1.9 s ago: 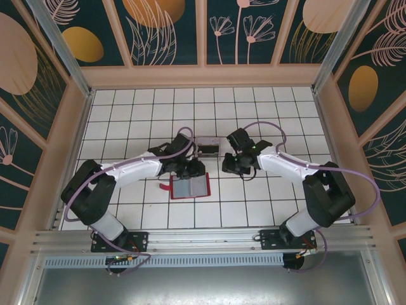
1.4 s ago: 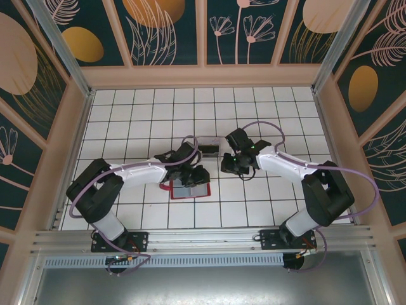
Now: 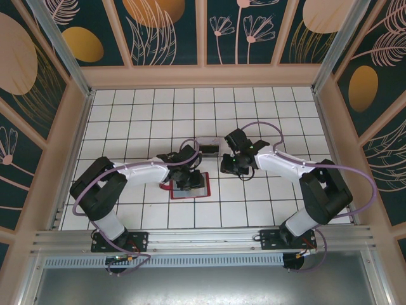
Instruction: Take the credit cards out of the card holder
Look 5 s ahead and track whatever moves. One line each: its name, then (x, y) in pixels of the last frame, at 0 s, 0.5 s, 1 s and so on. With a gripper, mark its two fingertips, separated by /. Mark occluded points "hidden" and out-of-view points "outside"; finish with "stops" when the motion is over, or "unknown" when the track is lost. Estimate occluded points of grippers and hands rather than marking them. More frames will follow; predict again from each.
robot's left gripper: (200, 188)/(205, 187) (194, 189)/(199, 188) (191, 189)/(197, 188) (186, 186)/(193, 186) (180, 185)/(189, 186) (173, 183)/(181, 183) (179, 180)/(184, 179) (187, 179)/(192, 178) (191, 182)/(195, 181) (190, 183)/(193, 182) (188, 184)/(191, 183)
robot's right gripper: (223, 168)/(227, 168) (221, 168)/(226, 168) (221, 168)/(225, 168) (221, 167)/(225, 167) (221, 167)/(225, 167) (216, 165)/(220, 165) (203, 173)/(207, 173) (199, 180)/(203, 180) stops

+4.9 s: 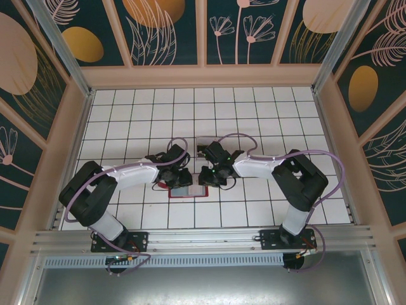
robot's left gripper: (188, 184)/(192, 183) (185, 184)/(188, 183) (193, 181)/(196, 180) (194, 184)/(198, 183) (194, 184)/(199, 182) (191, 183)/(195, 182) (191, 184)/(196, 183) (196, 176)/(200, 175) (197, 178)/(199, 177) (196, 178)/(200, 177) (193, 177)/(196, 177)
robot's right gripper: (200, 182)/(204, 182) (201, 182)/(205, 182) (208, 179)/(211, 179) (208, 179)/(211, 179) (208, 179)/(211, 179) (207, 179)/(213, 179) (210, 178)/(215, 179) stops

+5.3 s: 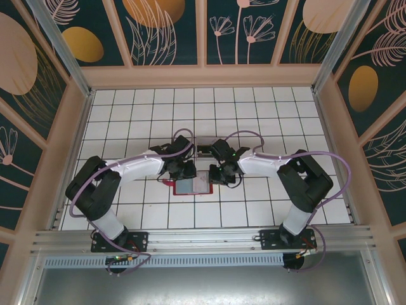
robot's right gripper: (211, 180)/(214, 180) (206, 178)/(212, 178) (206, 178)/(210, 179) (206, 178)/(210, 179) (206, 179)/(210, 179) (207, 179)/(210, 179) (207, 179)/(210, 179) (207, 178)/(211, 178) (204, 177)/(209, 178) stops

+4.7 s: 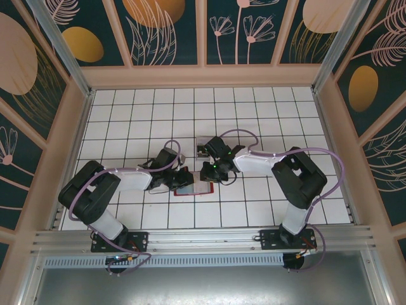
pale pink credit card: (200, 182) (197, 182) (192, 181) (191, 168) (192, 151) (200, 142) (208, 138) (209, 137) (208, 140) stops
robot's left gripper: (196, 182)/(196, 182) (192, 182)/(192, 182) (189, 179)/(189, 179) (183, 171)/(183, 171) (187, 155)/(187, 155) (197, 142)/(197, 142) (209, 134)/(209, 134) (211, 135)/(211, 135) (211, 141)/(211, 141) (211, 135)/(211, 139) (210, 131)/(212, 135)
robot's right gripper: (202, 178)/(206, 178) (202, 177)/(206, 178) (203, 177)/(207, 177) (205, 175)/(209, 176) (214, 161)/(219, 162) (229, 156)/(233, 157) (234, 156)/(238, 157) (239, 159)/(244, 160) stops

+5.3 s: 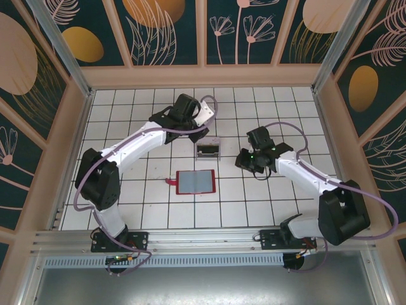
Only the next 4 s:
robot's left gripper: (205, 126)/(209, 130) (207, 139)/(211, 139) (213, 178)/(217, 178) (207, 184)/(210, 185) (202, 183)/(205, 183) (193, 168)/(196, 169) (143, 146)/(165, 144) (105, 145)/(127, 139) (111, 139)/(133, 136)
robot's right gripper: (238, 162)/(242, 163) (226, 164)/(230, 165) (226, 163)/(229, 164) (226, 163)/(229, 164) (226, 163)/(230, 164) (241, 155)/(247, 156) (273, 146)/(295, 152) (280, 142)/(301, 148) (275, 138)/(297, 141)

